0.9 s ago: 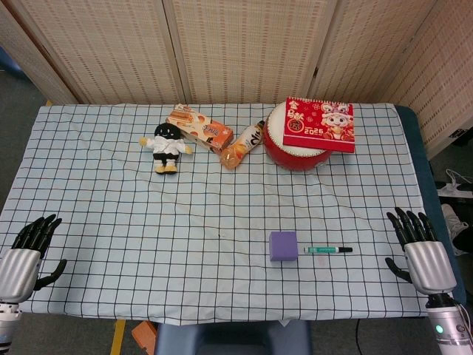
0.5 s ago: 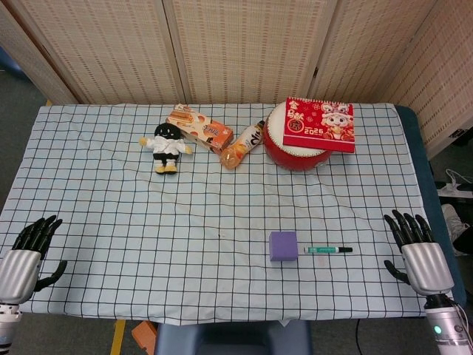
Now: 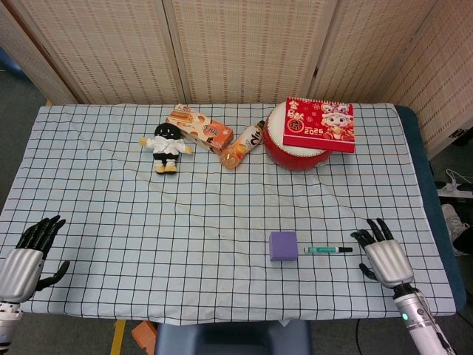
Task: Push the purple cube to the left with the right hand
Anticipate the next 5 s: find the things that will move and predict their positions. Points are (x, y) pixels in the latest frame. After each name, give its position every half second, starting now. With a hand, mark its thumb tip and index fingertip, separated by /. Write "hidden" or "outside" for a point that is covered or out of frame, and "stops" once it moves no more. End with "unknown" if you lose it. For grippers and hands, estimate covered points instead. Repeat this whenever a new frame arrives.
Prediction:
purple cube: (283, 246) (283, 246) (283, 246) (283, 246) (283, 246) (283, 246) (283, 246) (267, 249) (254, 253) (239, 257) (213, 262)
green marker with black cap: (328, 250) (328, 250) (329, 251) (329, 254) (333, 255) (336, 253) (332, 247) (306, 242) (290, 248) (276, 251) (249, 253)
left robot hand: (67, 263)/(64, 221) (66, 263)/(62, 221) (64, 262)/(59, 220) (61, 261)/(56, 219) (60, 260)/(55, 219) (60, 260)/(55, 219) (62, 260)/(57, 219) (62, 260)/(56, 218) (59, 260)/(53, 218) (58, 260)/(51, 218) (56, 260)/(48, 218)
right robot hand: (361, 266)/(353, 234) (337, 259)/(329, 238) (324, 258)/(316, 243) (321, 260)/(314, 247) (322, 260)/(316, 246) (326, 258)/(320, 244) (323, 251)/(317, 237) (297, 249)/(289, 233) (281, 256)/(272, 241) (267, 259)/(258, 244) (240, 261)/(231, 246)

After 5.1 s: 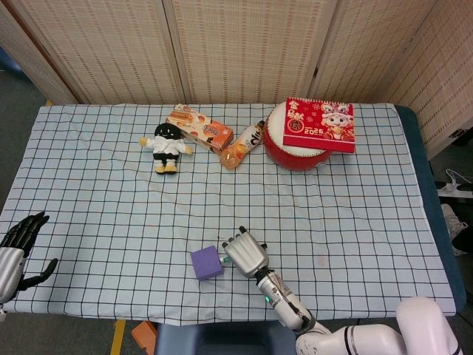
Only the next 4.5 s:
purple cube: (207, 263) (194, 265) (188, 265) (171, 266) (151, 267) (146, 268) stops
green marker with black cap: (243, 253) (232, 253) (227, 256) (210, 258) (189, 257) (192, 249) (269, 231) (313, 246) stops
right robot hand: (234, 261)/(225, 246) (222, 261)/(213, 246) (216, 265)/(207, 251) (198, 267)/(189, 252) (177, 266)/(169, 251) (180, 257)/(172, 243) (256, 237)/(251, 222) (306, 251)/(299, 231) (344, 253)/(339, 213) (380, 255)/(382, 214)

